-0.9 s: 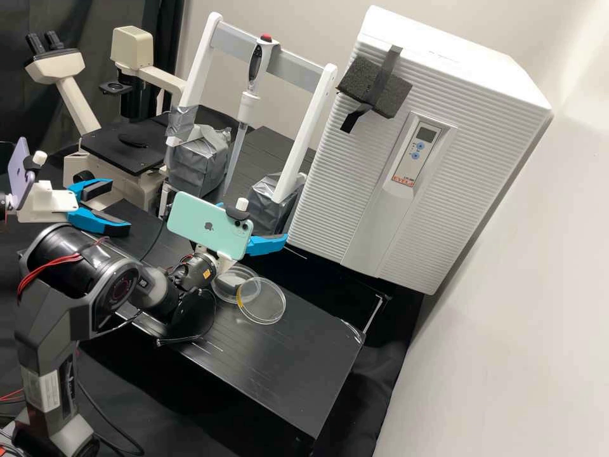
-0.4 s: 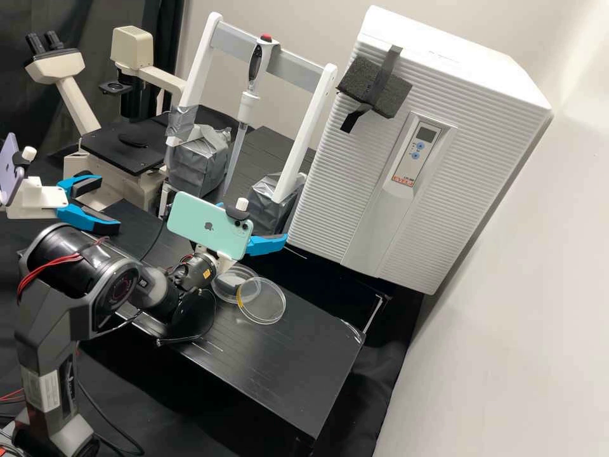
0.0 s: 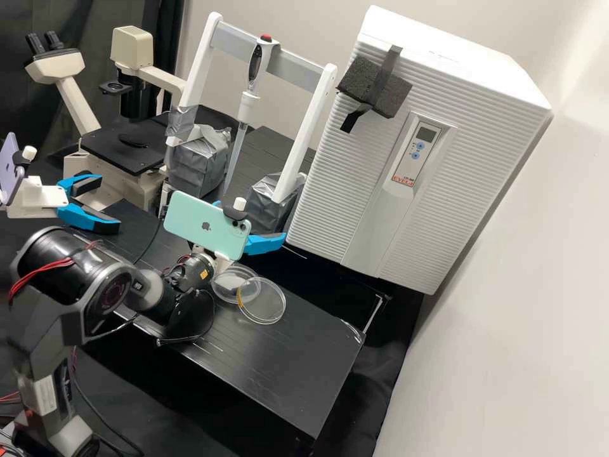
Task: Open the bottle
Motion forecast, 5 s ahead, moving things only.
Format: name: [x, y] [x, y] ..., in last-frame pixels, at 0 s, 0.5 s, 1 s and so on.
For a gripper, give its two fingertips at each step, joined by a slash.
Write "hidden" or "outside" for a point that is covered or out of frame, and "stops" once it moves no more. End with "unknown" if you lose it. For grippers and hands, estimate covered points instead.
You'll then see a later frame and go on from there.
white bottle cap: hidden hidden hidden hidden hidden hidden [207, 218] [207, 217] [207, 216] [196, 214] [179, 212]
robot's right gripper: [285, 238]/[211, 200] [252, 209]/[167, 179] [245, 219]/[163, 193] [218, 209]/[196, 202] [221, 212]/[200, 205] [224, 213]/[203, 206] [221, 212]/[199, 205] [220, 211]/[198, 205] [220, 211]/[198, 205] [221, 201]/[200, 194] [202, 204]/[178, 197]

